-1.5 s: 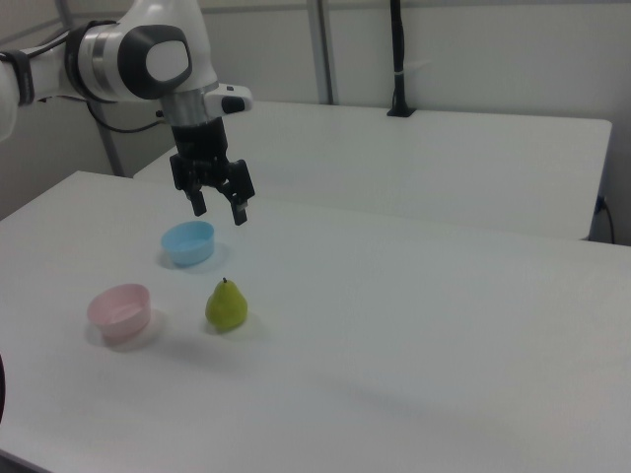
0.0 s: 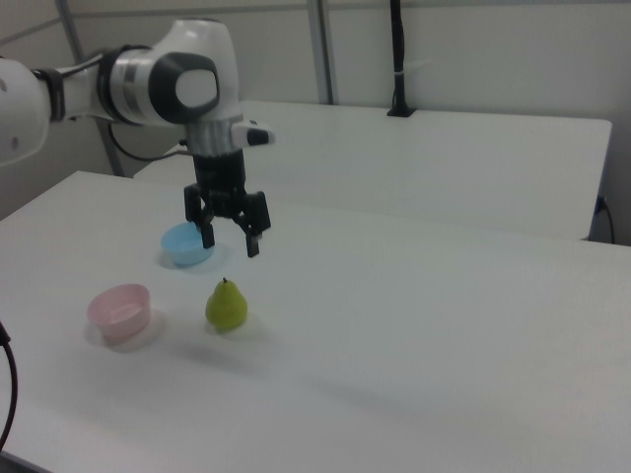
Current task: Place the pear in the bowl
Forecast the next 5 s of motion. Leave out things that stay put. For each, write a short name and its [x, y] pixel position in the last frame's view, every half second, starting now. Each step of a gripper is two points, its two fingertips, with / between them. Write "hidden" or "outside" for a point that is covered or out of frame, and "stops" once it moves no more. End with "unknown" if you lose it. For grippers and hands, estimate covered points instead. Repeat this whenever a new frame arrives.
green pear: [227, 306] [224, 302] [222, 301] [222, 302] [221, 303] [198, 287] [171, 266] [146, 259] [126, 281] [119, 298] [122, 304]
gripper: [253, 254]/[212, 247] [266, 292]/[227, 284] [246, 294]/[207, 289] [240, 296]/[201, 292] [237, 309]/[198, 305] [238, 305]/[211, 302] [219, 266]/[190, 262] [151, 260]/[123, 258] [133, 286]/[104, 285] [140, 295]/[103, 293] [146, 265]/[107, 262]

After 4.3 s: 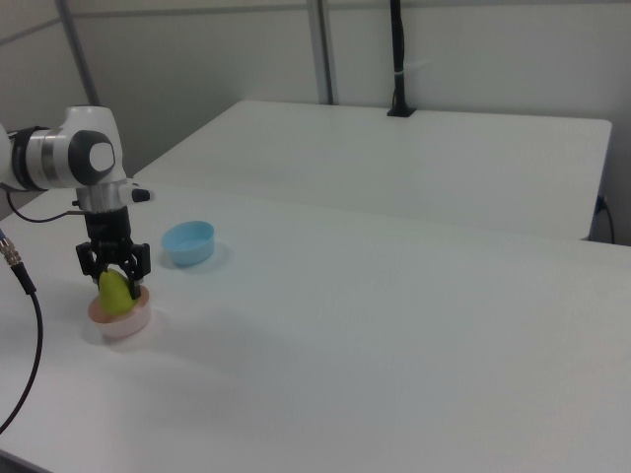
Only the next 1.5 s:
gripper: [136, 297]/[107, 296] [141, 286]/[103, 285] [157, 239]/[119, 235] [196, 220]/[159, 213]

